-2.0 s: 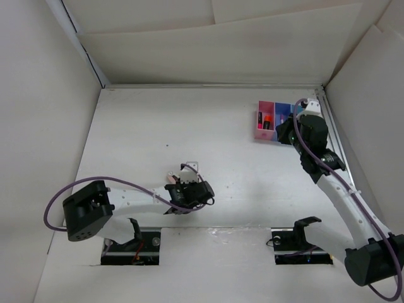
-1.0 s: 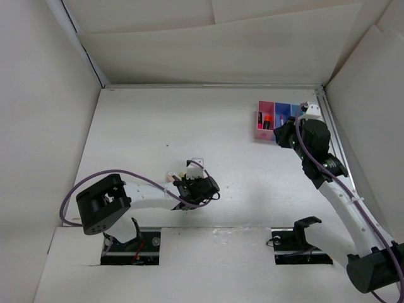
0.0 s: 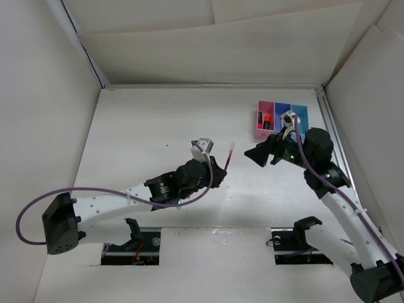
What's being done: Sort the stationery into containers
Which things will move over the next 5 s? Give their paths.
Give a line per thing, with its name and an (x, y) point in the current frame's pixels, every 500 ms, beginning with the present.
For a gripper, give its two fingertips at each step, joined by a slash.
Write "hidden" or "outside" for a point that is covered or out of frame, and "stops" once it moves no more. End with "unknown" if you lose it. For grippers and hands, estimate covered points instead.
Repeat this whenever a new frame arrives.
dark red pen with clear cap: (228, 162) (237, 162) (237, 163) (254, 140) (273, 124) (281, 120) (279, 122) hidden hidden hidden hidden
left gripper: (224, 170)/(227, 173) (232, 172)/(234, 174) (234, 174)/(236, 176) (220, 158)/(237, 172) (200, 167)/(211, 184) (190, 174)/(196, 191) (188, 175)/(195, 190) (188, 180)/(197, 188) (191, 182)/(201, 185) (190, 181)/(200, 182) (189, 181)/(197, 182)
right gripper: (244, 153)/(262, 166) (235, 159)/(253, 169) (232, 157)/(239, 162) (250, 133)/(255, 138) (272, 118)/(276, 121) (281, 112)/(284, 115) (283, 112)/(290, 117) (274, 123)/(280, 132) (266, 133)/(270, 145) (268, 134)/(272, 148) (269, 135)/(273, 149)

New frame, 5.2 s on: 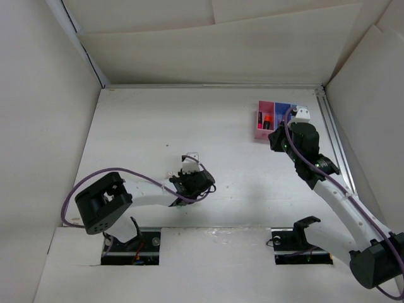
orange-red pen with clear cap: hidden hidden hidden hidden (209, 173) (222, 168) (225, 167) (228, 166) (252, 140) (276, 118) (284, 121)
left gripper: (189, 181)/(196, 182) (191, 178)/(197, 181) (189, 181)/(196, 183) (193, 180)/(196, 181) (207, 172)/(210, 175) (221, 166)/(224, 169) (225, 165)/(228, 168) (227, 165)/(231, 168) (212, 160)/(223, 169) (193, 160)/(208, 175) (175, 176)/(187, 193)
right gripper: (268, 136)/(273, 150) (264, 137)/(270, 151) (263, 138)/(269, 152) (255, 140)/(263, 153) (239, 149)/(252, 161) (225, 156)/(241, 167) (224, 155)/(239, 165) (224, 153)/(233, 159) (252, 131)/(257, 135) (279, 111)/(283, 114) (285, 112)/(288, 114)

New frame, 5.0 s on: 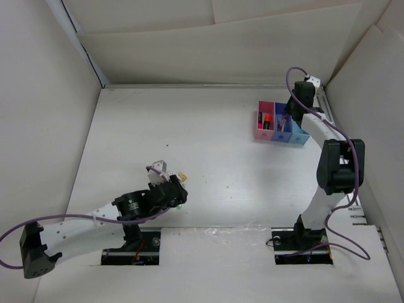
pale green mini cutter: (179, 200) hidden hidden hidden hidden hidden (225, 170) (239, 169) (241, 170) stops
left gripper: (175, 175)/(187, 193) (173, 179)/(184, 198) (175, 185)/(186, 197) (177, 192)/(185, 199) (180, 196)/(185, 198) (195, 186)/(199, 189) (224, 171)/(228, 174) (239, 170)/(242, 173) (241, 171)/(244, 174) stops
right gripper: (285, 112)/(288, 114) (280, 109)/(290, 116) (272, 107)/(279, 119) (261, 116)/(267, 131) (253, 126)/(261, 142) (246, 143)/(257, 158) (234, 164)/(252, 175) (236, 162)/(255, 175) (237, 159)/(256, 172) (237, 161)/(255, 173) (237, 161)/(250, 170)

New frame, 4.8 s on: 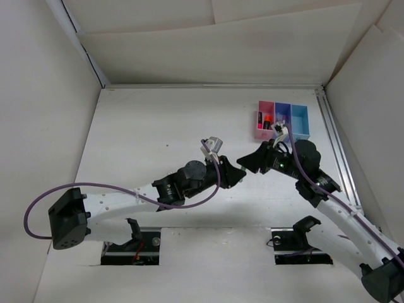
pale green mini cutter: (242, 169) (243, 169) (244, 165) (262, 142) (298, 123) (301, 118) (298, 119) (297, 124) (297, 125) hidden hidden
left gripper: (243, 170)/(246, 174) (243, 170)/(246, 173) (230, 155)/(251, 170) (217, 153)/(241, 167) (182, 163)/(203, 176) (177, 166)/(193, 180) (176, 159)/(191, 173) (176, 158)/(190, 171) (172, 160)/(184, 174) (171, 163)/(182, 175) (170, 174)/(178, 178)
right gripper: (237, 161)/(254, 173) (237, 160)/(245, 166) (238, 157)/(245, 163) (258, 133)/(264, 139) (298, 117)/(302, 122) (300, 112)/(304, 116) (296, 112)/(300, 115) (293, 110)/(304, 119) (291, 106)/(300, 120) (264, 131)/(270, 144) (257, 137)/(263, 152)

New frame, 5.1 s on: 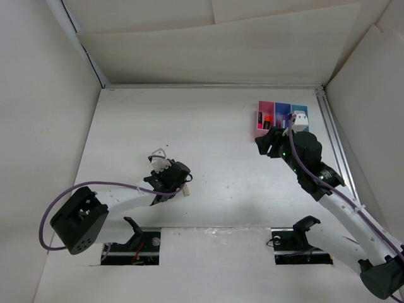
pink and white mini stapler: hidden hidden (195, 170) (212, 174) (220, 170) (220, 169) (220, 169) (223, 167) (238, 152) (296, 121) (304, 119)
left gripper: (170, 176)/(177, 179) (174, 171)/(180, 176) (192, 168)/(198, 173) (208, 173)/(214, 177) (217, 170)/(221, 174) (218, 169)/(222, 173) (218, 169)/(222, 172) (209, 156)/(225, 171) (205, 154)/(224, 168) (191, 161)/(203, 178) (179, 165)/(191, 180)
right gripper: (255, 139)/(261, 154) (249, 143)/(258, 158) (236, 153)/(251, 166) (220, 162)/(239, 172) (217, 160)/(235, 169) (217, 161)/(231, 168) (217, 162)/(225, 166) (220, 159)/(227, 164) (238, 145)/(244, 150) (296, 116)/(300, 124) (302, 112)/(308, 120)

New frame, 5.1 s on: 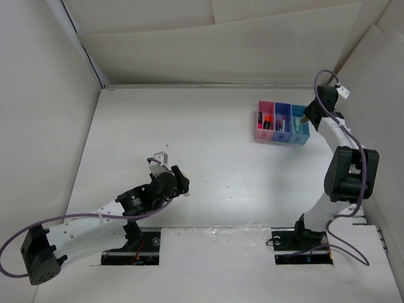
pink and white mini stapler: (306, 118) (298, 127) (297, 132) hidden hidden (297, 132) (297, 132) (297, 132) (297, 132) hidden hidden
left gripper: (176, 165)/(189, 181) (176, 169)/(188, 186) (179, 178)/(189, 188) (183, 191)/(191, 192) (177, 177)/(189, 185) (166, 167)/(177, 176) (147, 160)/(152, 162) (140, 160)/(144, 162) (149, 162)/(156, 166) (166, 162)/(185, 175) (174, 162)/(190, 175)
right gripper: (304, 112)/(309, 119) (292, 116)/(302, 124) (289, 108)/(299, 119) (265, 125)/(267, 136) (244, 150)/(251, 161) (219, 172)/(229, 184) (187, 190)/(194, 202) (188, 187)/(192, 194) (206, 163)/(210, 169) (281, 109)/(285, 114) (287, 113)/(294, 119)

